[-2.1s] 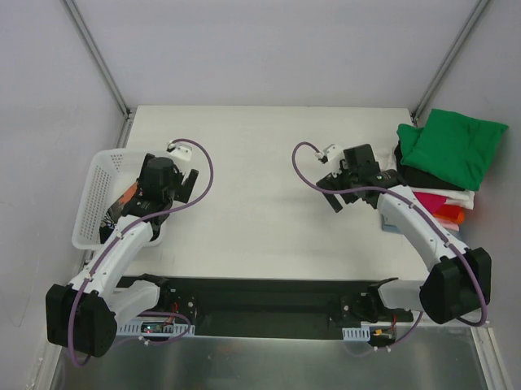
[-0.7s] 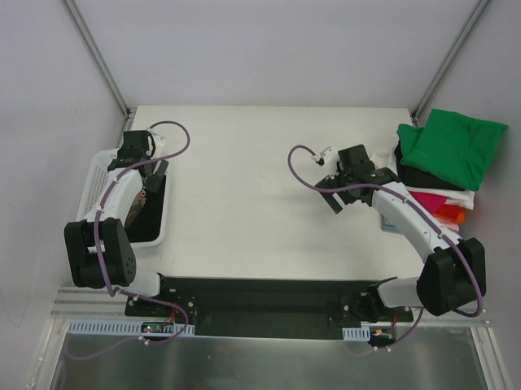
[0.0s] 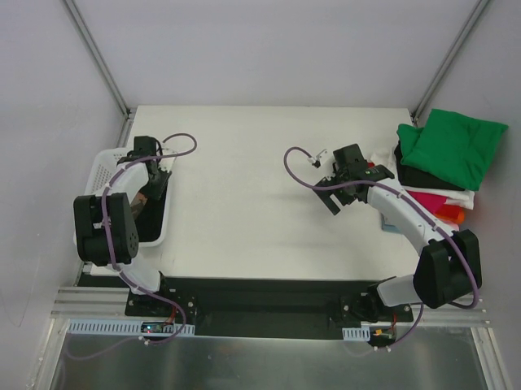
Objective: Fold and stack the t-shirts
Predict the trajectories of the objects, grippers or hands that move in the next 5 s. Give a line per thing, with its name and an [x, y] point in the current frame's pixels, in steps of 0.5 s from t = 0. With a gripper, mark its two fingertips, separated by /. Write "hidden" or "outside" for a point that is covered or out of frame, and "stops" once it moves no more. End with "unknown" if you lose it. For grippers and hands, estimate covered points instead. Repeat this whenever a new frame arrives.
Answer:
black printed t-shirt: [136, 210] [140, 200] [142, 174] [162, 119] [181, 88] [220, 102] [237, 101] [251, 100] [271, 114] [286, 116] [263, 148]
white plastic basket: [125, 197] [126, 189] [128, 185] stops
robot's left gripper: [149, 195]/[156, 198] [150, 178]/[151, 178] [142, 131]/[143, 131] [119, 51]/[120, 51] [146, 13]/[148, 13] [199, 26]/[200, 26] [221, 18]/[222, 19] [240, 40]/[241, 40] [270, 44]/[271, 45] [287, 36]/[287, 37] [204, 56]/[236, 85]
robot's right gripper: [332, 207]/[352, 188] [331, 209]/[351, 191] [327, 213]/[345, 194] [330, 201]/[351, 183] [343, 192]/[367, 176] [344, 193]/[369, 178] [344, 194]/[369, 179] [344, 196]/[369, 181] stops

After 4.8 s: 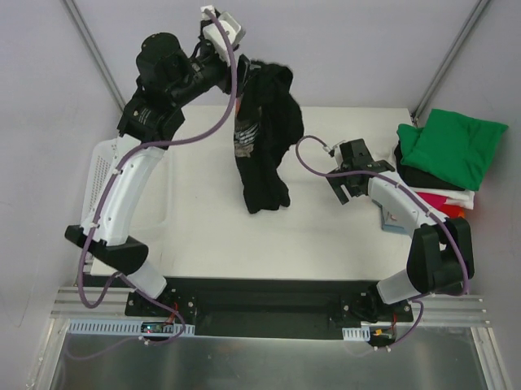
black printed t-shirt: [266, 132] [258, 172] [257, 177] [257, 177] [257, 177] [257, 177] [257, 177] [256, 177] [253, 170] [247, 166] [243, 167]
robot's left gripper: [242, 46]/[260, 65] [190, 87]/[217, 113] [225, 124]/[245, 148] [258, 171]/[269, 196] [262, 172]/[273, 195] [261, 165]/[272, 187] [255, 173]/[262, 186] [260, 164]/[261, 164] [247, 97]/[247, 98] [205, 58]/[206, 59] [199, 63]/[200, 64]
robot's right gripper: [347, 196]/[372, 182] [343, 199]/[368, 185] [345, 193]/[369, 178] [362, 192]/[388, 179] [359, 194]/[385, 182] [357, 197]/[383, 185] [356, 197]/[382, 185] [352, 200]/[377, 188] [342, 201]/[365, 187] [329, 192]/[352, 176] [299, 192]/[318, 172]

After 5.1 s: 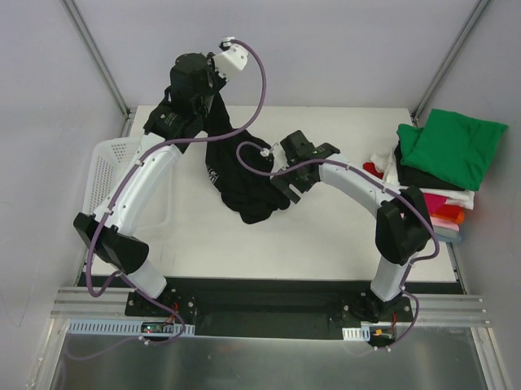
black printed t-shirt: [243, 167] [242, 168] [242, 168] [242, 168] [242, 168] [242, 168] [242, 168] [245, 168] [259, 156] [272, 130] [274, 125]
robot's left gripper: [201, 69]/[201, 70] [200, 72]/[201, 73] [198, 76]/[199, 77] [198, 78]/[199, 78] [198, 82]/[198, 83] [197, 85]/[198, 86] [196, 88]/[197, 89] [182, 102]/[183, 102] [182, 118]/[182, 118] [161, 89]/[162, 90] [160, 86]/[160, 87]
robot's right gripper: [294, 198]/[311, 178] [290, 203]/[303, 185] [283, 204]/[294, 187] [282, 206]/[290, 191] [278, 207]/[284, 196] [280, 212]/[285, 202] [283, 206]/[283, 206] [308, 183]/[308, 183] [348, 141]/[348, 141] [388, 108]/[389, 108] [392, 97]/[393, 97]

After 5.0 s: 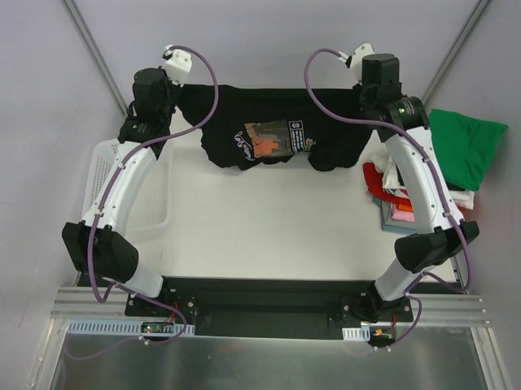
black printed t-shirt: [274, 125] [276, 129] [275, 130] [276, 130] [269, 146] [270, 166] [272, 178] [266, 186] [261, 194] [261, 202] [266, 203]
robot's left gripper: [160, 86]/[161, 86] [184, 79]/[185, 80] [160, 49]/[161, 50] [135, 51]/[137, 51] [117, 57]/[118, 58] [92, 89]/[93, 90] [94, 96]/[95, 97] [86, 117]/[87, 118] [66, 134]/[68, 134] [96, 128]/[98, 129] [162, 115]/[163, 115]
robot's right gripper: [393, 95]/[394, 95] [382, 86]/[382, 86] [394, 78]/[394, 77] [427, 80]/[428, 80] [438, 88]/[438, 88] [456, 107]/[456, 107] [452, 116]/[452, 116] [448, 127]/[448, 127] [456, 131]/[456, 131] [432, 136]/[433, 135] [392, 138]/[393, 138]

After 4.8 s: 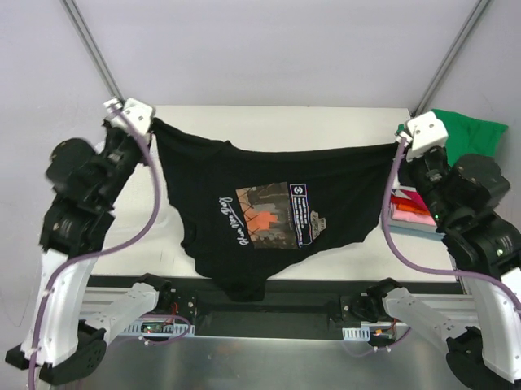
black printed t-shirt: [267, 203] [265, 202] [263, 200] [263, 196] [262, 190] [262, 177] [262, 182] stops
robot's left gripper: [152, 118]/[153, 118] [173, 112]/[174, 113] [190, 116]/[191, 117] [192, 116]/[193, 116] [189, 103]/[190, 103] [185, 96]/[186, 97] [172, 92]/[195, 104] [188, 118]/[211, 136] [219, 165]/[235, 189] [226, 188]/[238, 213] [222, 198]/[233, 224]
robot's right gripper: [402, 140]/[402, 140] [370, 142]/[370, 141] [351, 143]/[351, 143] [359, 126]/[359, 126] [354, 121]/[354, 121] [353, 112]/[353, 112] [345, 121]/[360, 107] [336, 149]/[353, 133] [337, 181]/[356, 161] [337, 200]/[355, 182] [336, 206]/[352, 189]

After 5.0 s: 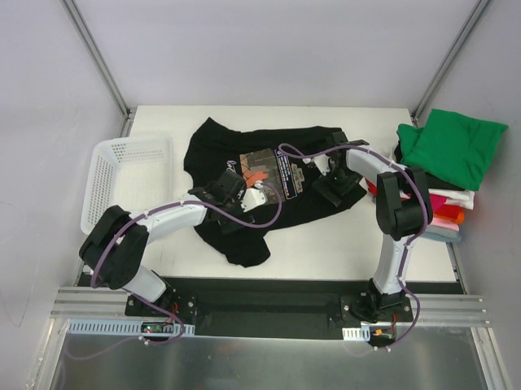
robot's left gripper: [222, 199]/[233, 224] [230, 200]/[239, 225] [225, 205]/[235, 228] [214, 207]/[226, 227] [212, 199]/[225, 219] [209, 191]/[222, 210] [211, 180]/[224, 200] [212, 201]/[223, 227] [205, 217]/[216, 245] [210, 227]/[221, 253] [211, 233]/[222, 258]
robot's right gripper: [336, 207]/[351, 189] [335, 207]/[351, 190] [335, 211]/[350, 195] [336, 218]/[351, 202] [331, 230]/[345, 213] [329, 235]/[343, 217] [331, 223]/[346, 204] [335, 224]/[350, 204] [335, 219]/[352, 199] [335, 228]/[350, 208] [335, 230]/[349, 211]

